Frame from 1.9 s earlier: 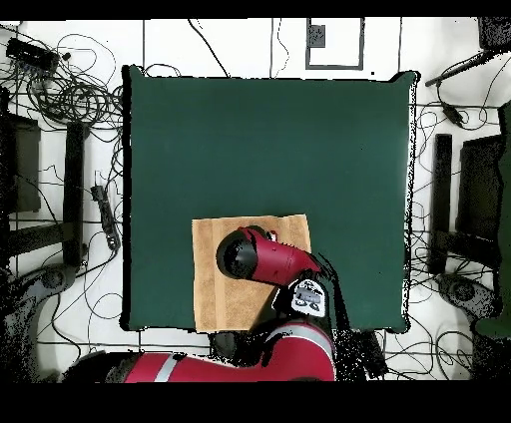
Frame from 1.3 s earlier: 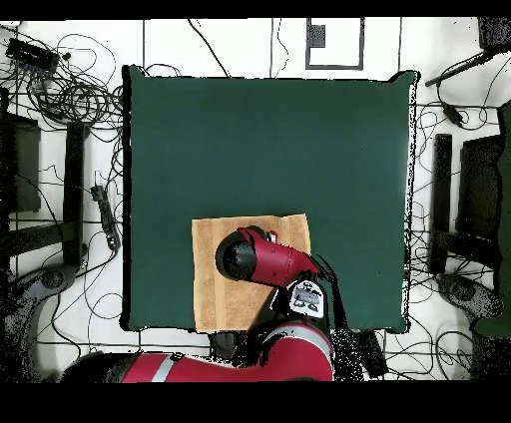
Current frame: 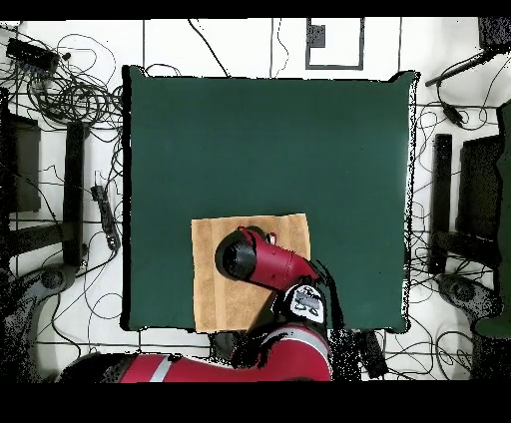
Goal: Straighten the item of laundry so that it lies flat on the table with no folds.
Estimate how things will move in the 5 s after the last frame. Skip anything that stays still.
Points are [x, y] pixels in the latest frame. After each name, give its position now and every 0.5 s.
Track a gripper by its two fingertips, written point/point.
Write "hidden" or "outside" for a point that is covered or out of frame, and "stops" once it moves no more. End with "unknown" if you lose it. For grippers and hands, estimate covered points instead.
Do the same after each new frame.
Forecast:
orange towel: [252, 273] [251, 273] [246, 271] [235, 267] [227, 263] [226, 263] [226, 263] [224, 263] [213, 261] [206, 260] [206, 259]
gripper: [255, 232]/[269, 235] [255, 232]/[269, 236] [242, 229]/[256, 232] [220, 225]/[234, 228] [214, 223]/[229, 226] [214, 222]/[228, 226] [214, 222]/[228, 226] [210, 221]/[224, 224] [187, 219]/[201, 223] [175, 219]/[190, 223] [193, 231]/[207, 235]

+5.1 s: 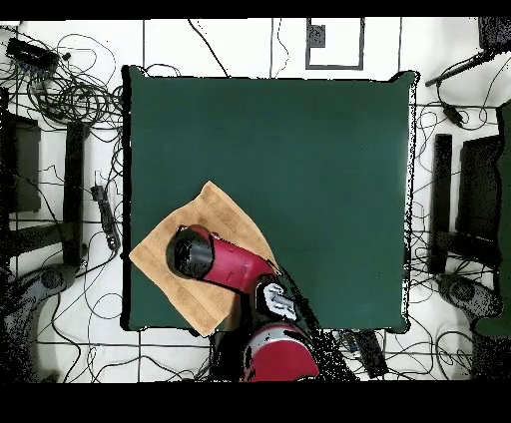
gripper: [193, 232]/[208, 236] [240, 261]/[255, 265] [263, 281]/[278, 284] [264, 287]/[280, 288] [264, 287]/[280, 289] [265, 294]/[279, 296] [258, 321]/[272, 321] [259, 322]/[272, 322] [258, 323]/[272, 322] [258, 323]/[272, 322] [269, 328]/[283, 327]

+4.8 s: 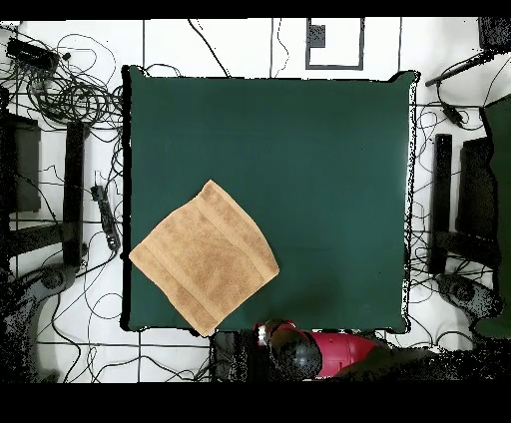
gripper: [261, 324]/[275, 323] [283, 336]/[298, 335] [297, 338]/[313, 338] [301, 338]/[317, 339] [303, 336]/[319, 337] [316, 315]/[331, 316] [333, 288]/[349, 290] [349, 267]/[364, 270] [353, 260]/[369, 263] [342, 257]/[358, 259] [301, 246]/[317, 246]

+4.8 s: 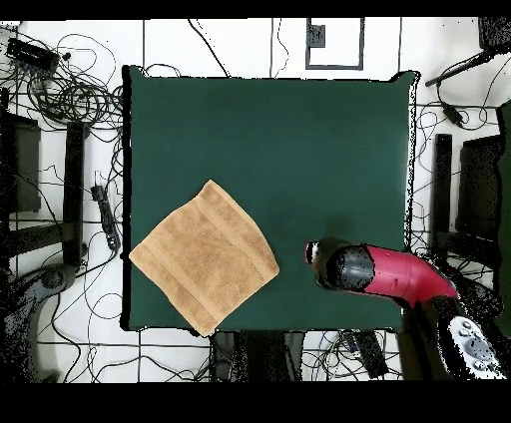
gripper: [319, 249]/[335, 250] [283, 245]/[299, 245] [278, 253]/[293, 253] [292, 271]/[307, 273] [292, 277]/[307, 279] [294, 275]/[309, 276] [288, 270]/[304, 272] [277, 269]/[293, 270] [274, 266]/[290, 268] [265, 262]/[280, 263] [255, 258]/[270, 258]

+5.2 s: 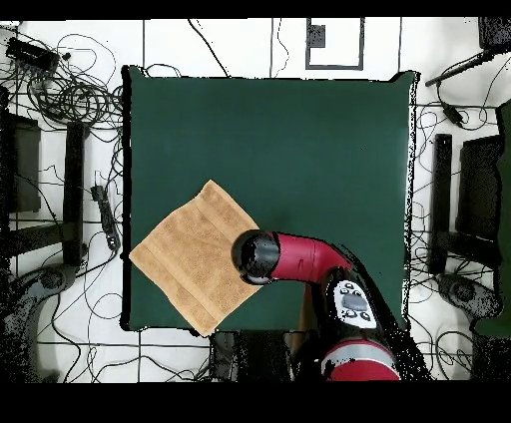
gripper: [253, 256]/[269, 257] [255, 259]/[270, 260] [261, 261]/[276, 262] [268, 262]/[282, 265] [269, 263]/[284, 265] stops

